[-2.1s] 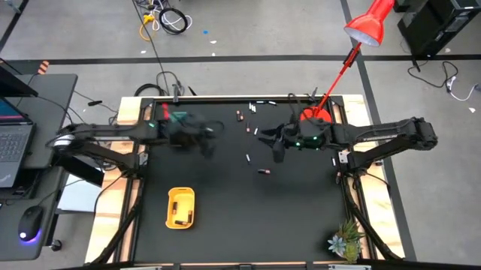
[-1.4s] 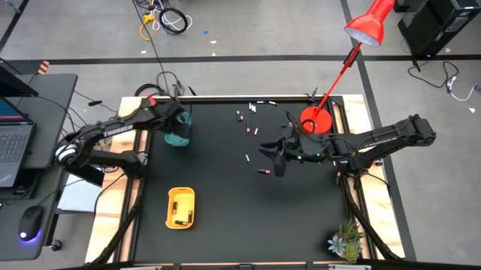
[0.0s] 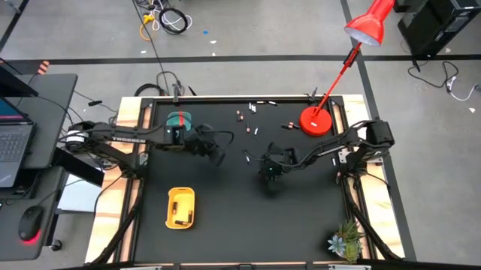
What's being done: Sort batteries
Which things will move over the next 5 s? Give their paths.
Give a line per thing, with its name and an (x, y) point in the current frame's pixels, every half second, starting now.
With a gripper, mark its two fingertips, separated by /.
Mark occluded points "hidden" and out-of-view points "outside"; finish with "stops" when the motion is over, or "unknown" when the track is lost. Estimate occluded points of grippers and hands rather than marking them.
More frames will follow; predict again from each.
black and copper battery: (264, 172) (259, 172) (251, 159) (247, 151) (247, 148) (246, 149) hidden hidden hidden (180, 214) (180, 214)
robot's left gripper: (219, 148)/(224, 152) (229, 162)/(231, 168) (243, 136)/(245, 142) (252, 139)/(254, 144) (253, 141)/(254, 143) (245, 149)/(246, 150) (178, 212)/(179, 213) (181, 208)/(183, 211) (186, 211)/(189, 216) (203, 193)/(205, 199) (201, 190)/(203, 196)
robot's right gripper: (266, 178)/(266, 171) (263, 176)/(263, 175) (254, 161)/(254, 159) (249, 154)/(250, 153) (247, 150)/(248, 148) (250, 165)/(252, 157) (257, 168)/(259, 160) (259, 169)/(262, 162) (299, 183)/(301, 175) (321, 186)/(321, 177) (332, 181)/(329, 171)

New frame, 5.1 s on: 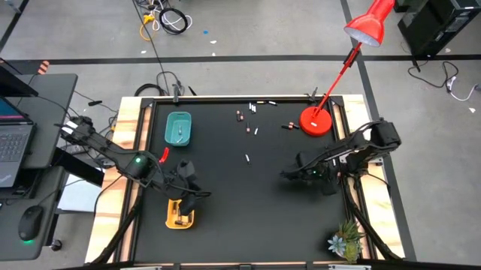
robot's right gripper: (333, 181)/(329, 170) (336, 183)/(333, 171) (337, 187)/(333, 175) (340, 191)/(334, 180) (341, 190)/(337, 181) (337, 184)/(337, 184) (334, 186)/(333, 180) (337, 187)/(335, 172) (340, 186)/(338, 172) (344, 186)/(343, 173) (343, 188)/(342, 175)

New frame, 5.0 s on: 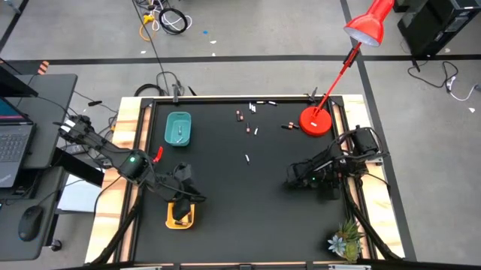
black and copper battery: hidden (339, 191) (340, 191) hidden hidden hidden (284, 195) (263, 192) hidden hidden hidden
robot's left gripper: (199, 194)/(200, 201) (199, 195)/(200, 202) (200, 193)/(201, 200) (202, 194)/(203, 201) (201, 196)/(202, 202) (201, 196)/(202, 202) (213, 185)/(216, 191) (233, 194)/(239, 197) (237, 187)/(243, 189) (230, 183)/(236, 185) (224, 191)/(229, 192)
robot's right gripper: (343, 188)/(342, 175) (324, 192)/(324, 182) (328, 195)/(333, 187) (344, 200)/(345, 190) (343, 201)/(343, 191) (325, 202)/(326, 193) (295, 198)/(298, 190) (284, 184)/(287, 178) (284, 178)/(284, 173) stops

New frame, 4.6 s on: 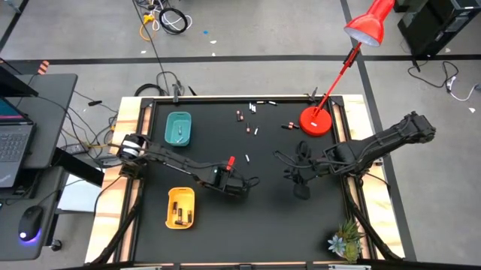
robot's left gripper: (228, 185)/(235, 187) (225, 191)/(227, 192) (225, 189)/(227, 189) (210, 201)/(211, 201) (180, 218)/(186, 219) (212, 183)/(221, 185) (240, 158)/(246, 161) (241, 155)/(247, 158) (255, 150)/(257, 156) (255, 152)/(256, 157) (246, 157)/(248, 162)
robot's right gripper: (284, 178)/(285, 173) (284, 177)/(284, 172) (283, 175)/(284, 171) (283, 175)/(283, 170) (277, 178)/(277, 173) (276, 175)/(276, 170) (274, 151)/(275, 147) (275, 150)/(277, 148) (274, 145)/(276, 142) stops

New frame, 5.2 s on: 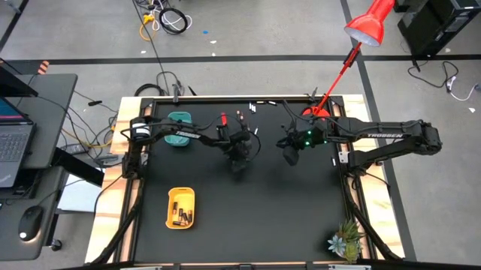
small black and silver battery: (248, 159) hidden hidden (245, 161) hidden (252, 146) (253, 149) (252, 151) (256, 141) (259, 136) (259, 136)
robot's left gripper: (244, 161)/(245, 166) (241, 161)/(242, 167) (242, 170)/(242, 170) (240, 164)/(240, 164) (244, 153)/(245, 154) (251, 144)/(253, 152) (251, 148)/(252, 153) (248, 152)/(249, 153) (250, 145)/(250, 145) (250, 142)/(250, 142) (239, 151)/(239, 151)
robot's right gripper: (277, 146)/(278, 143) (277, 146)/(278, 143) (277, 145)/(278, 142) (277, 144)/(278, 142) (277, 141)/(278, 138) (276, 145)/(278, 143) (277, 143)/(278, 141) (277, 143)/(278, 141) (277, 143)/(278, 141) (271, 139)/(273, 135) (263, 141)/(265, 135)

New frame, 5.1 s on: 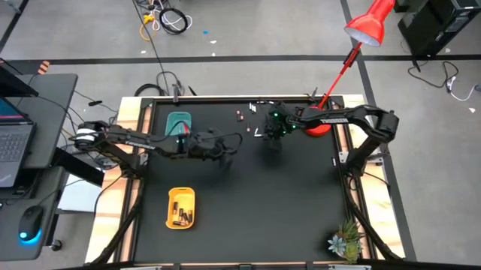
small black and silver battery: (259, 136) (259, 136) (259, 136) (260, 133) (254, 132) (246, 128) (246, 116) (245, 121) (247, 126) (247, 126) (250, 130)
robot's left gripper: (237, 151)/(237, 151) (236, 151)/(236, 152) (236, 152)/(236, 153) (235, 151)/(237, 153) (239, 134)/(243, 135) (243, 126)/(246, 129) (246, 128)/(248, 132) (253, 124)/(256, 129) (254, 127)/(255, 128) (253, 125)/(254, 126) (241, 131)/(242, 132)
robot's right gripper: (262, 140)/(263, 134) (258, 138)/(259, 131) (259, 140)/(259, 139) (259, 134)/(259, 133) (255, 138)/(255, 137) (248, 130)/(249, 129) (248, 118)/(248, 118) (244, 123)/(244, 122) (246, 131)/(246, 130) (247, 129)/(248, 125) (257, 122)/(258, 117)

